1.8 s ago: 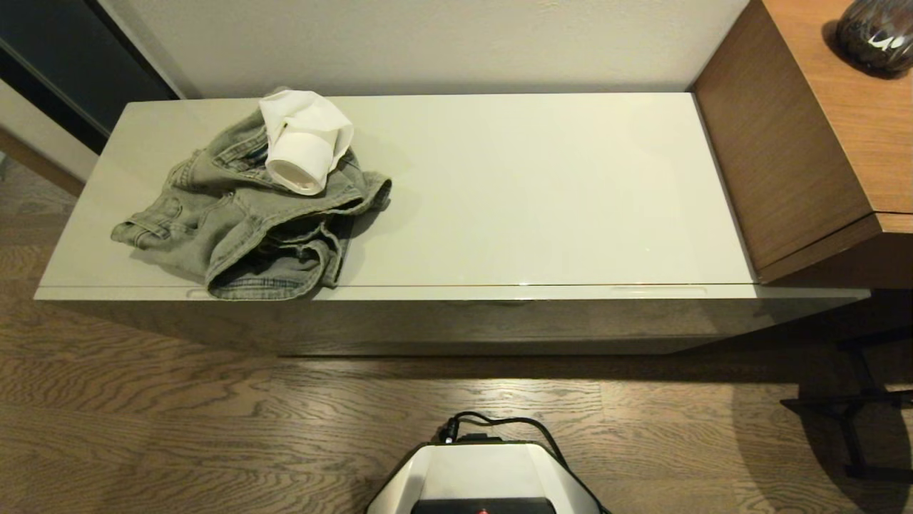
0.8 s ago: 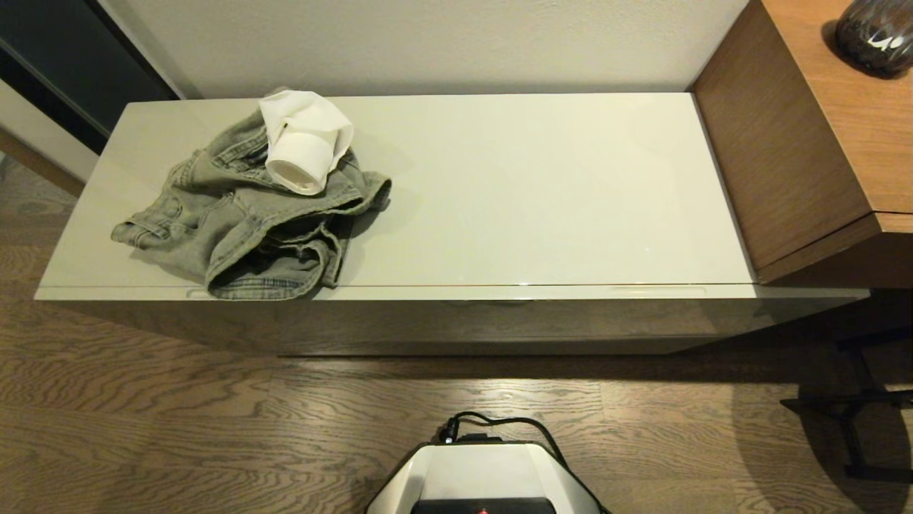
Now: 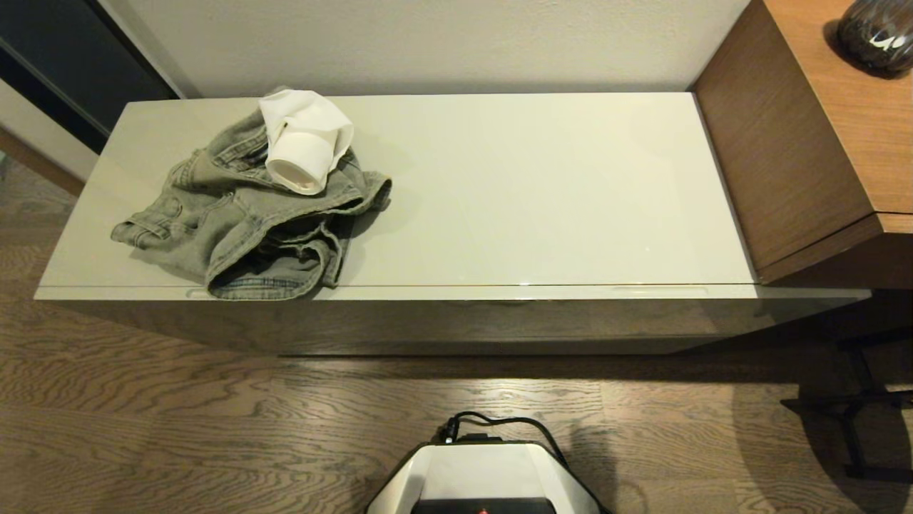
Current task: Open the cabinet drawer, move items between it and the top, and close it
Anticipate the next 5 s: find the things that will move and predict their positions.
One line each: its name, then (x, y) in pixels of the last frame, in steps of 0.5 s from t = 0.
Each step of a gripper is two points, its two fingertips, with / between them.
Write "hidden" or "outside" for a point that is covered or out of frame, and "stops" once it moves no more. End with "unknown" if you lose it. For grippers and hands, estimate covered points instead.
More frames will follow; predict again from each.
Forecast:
right gripper: outside (783, 283)/(781, 290) (705, 304)/(703, 311) (682, 293)/(679, 301) (660, 282)/(657, 290) (656, 285)/(653, 292) (659, 302)/(656, 310) (665, 320)/(662, 327) (682, 278)/(679, 285) (665, 282)/(662, 288) (654, 302)/(651, 308)

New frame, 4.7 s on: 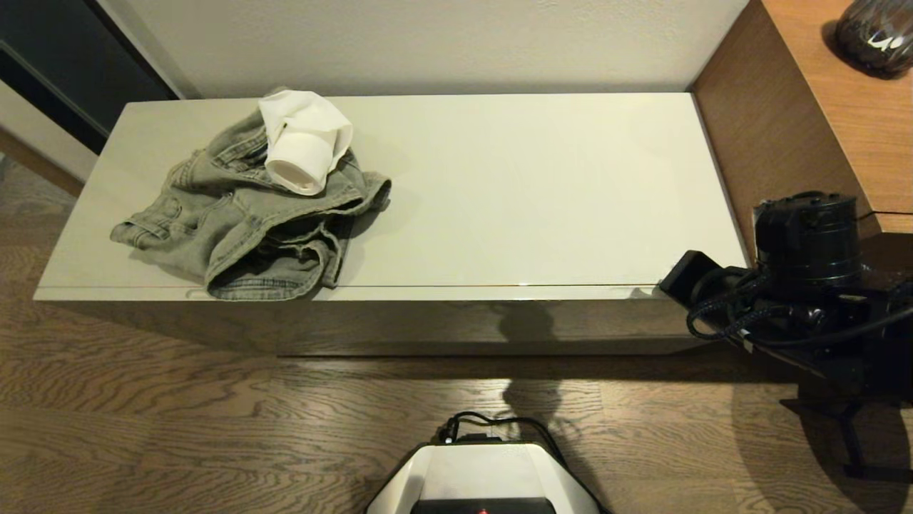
glossy cabinet drawer: (456, 314) (456, 322) (456, 337) (455, 384) (454, 407) stops
right gripper: (655, 287)/(652, 293) (654, 309)/(651, 315) (659, 344)/(656, 351) (692, 457)/(691, 466) (819, 461)/(817, 470) outside outside outside outside outside outside

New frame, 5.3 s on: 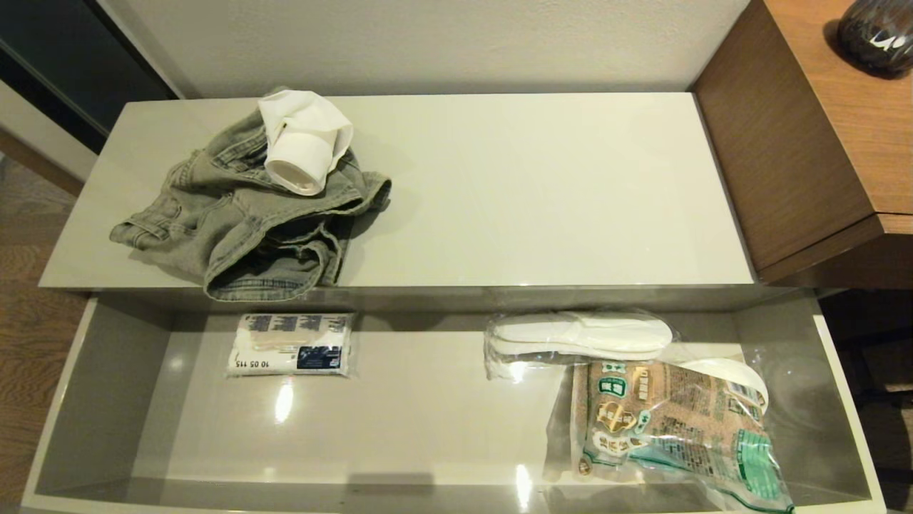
left gripper: outside outside outside outside outside outside (87, 328)/(89, 337) (211, 216)/(210, 225) (299, 150)/(294, 158) (332, 161)/(315, 163) (348, 168)/(318, 168)

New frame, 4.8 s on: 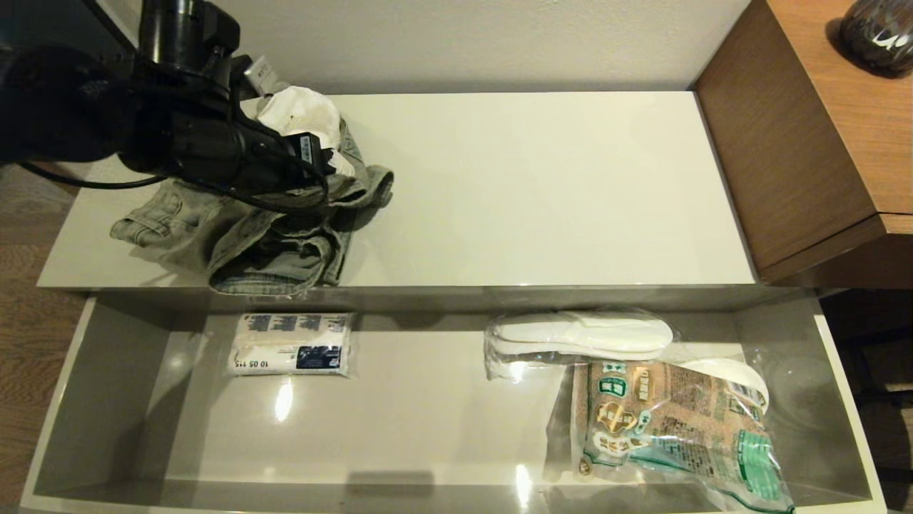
white toilet paper roll: (297, 130) (296, 128) (296, 126) (297, 126) (302, 131) (298, 129) (222, 171) (99, 263) (131, 440) (287, 433) (374, 437)
left gripper: (352, 173)/(321, 170) (341, 162)/(313, 164) (330, 151)/(305, 158) (324, 148)/(305, 156) (330, 159)/(319, 163) (321, 152)/(315, 155) (209, 183)/(204, 189) (28, 267)/(24, 276) (20, 465)/(17, 474) (263, 467)/(259, 476) (362, 451)/(357, 457)

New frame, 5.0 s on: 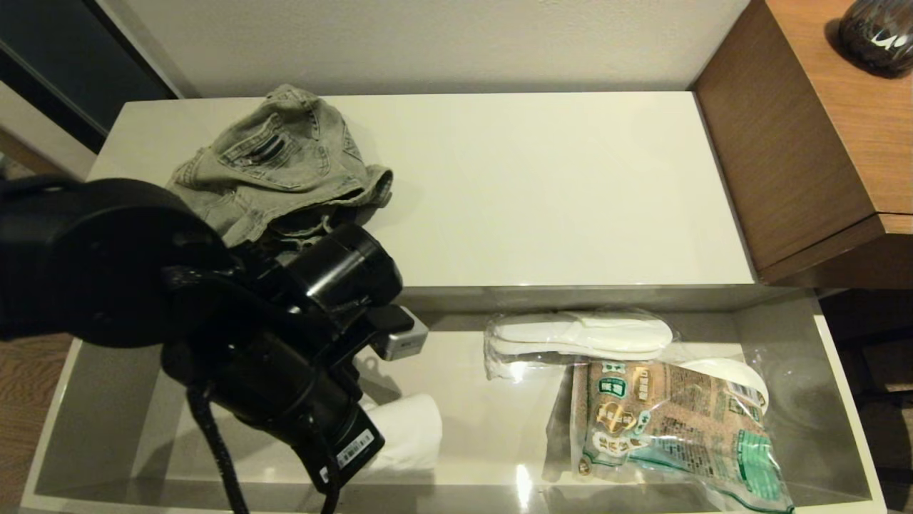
white toilet paper roll: (374, 437) (379, 427) (383, 417) (388, 408) stops
left gripper: (362, 451)/(357, 457) (372, 442)/(353, 453) (381, 434)/(349, 450) (373, 422)/(330, 444) (160, 374)/(134, 404) outside (64, 226)/(62, 236) (168, 217)/(166, 225) (258, 203)/(253, 211) (295, 205)/(287, 211) (291, 198)/(283, 205)

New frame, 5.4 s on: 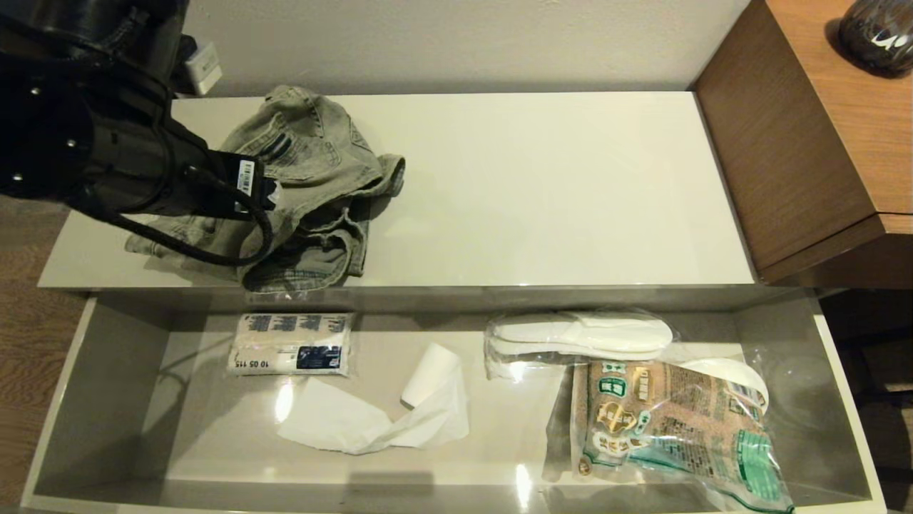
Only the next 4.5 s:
grey denim shorts: (277, 197) (277, 197) (277, 197) (274, 196) (274, 206) (267, 207) (207, 295) (144, 388) (134, 477) (189, 460)
left gripper: (288, 193)/(280, 200) (321, 220)/(293, 224) (342, 247)/(307, 240) (316, 215)/(284, 216) (312, 233)/(304, 234) (306, 233)/(299, 235) outside outside outside (190, 481)/(185, 490)

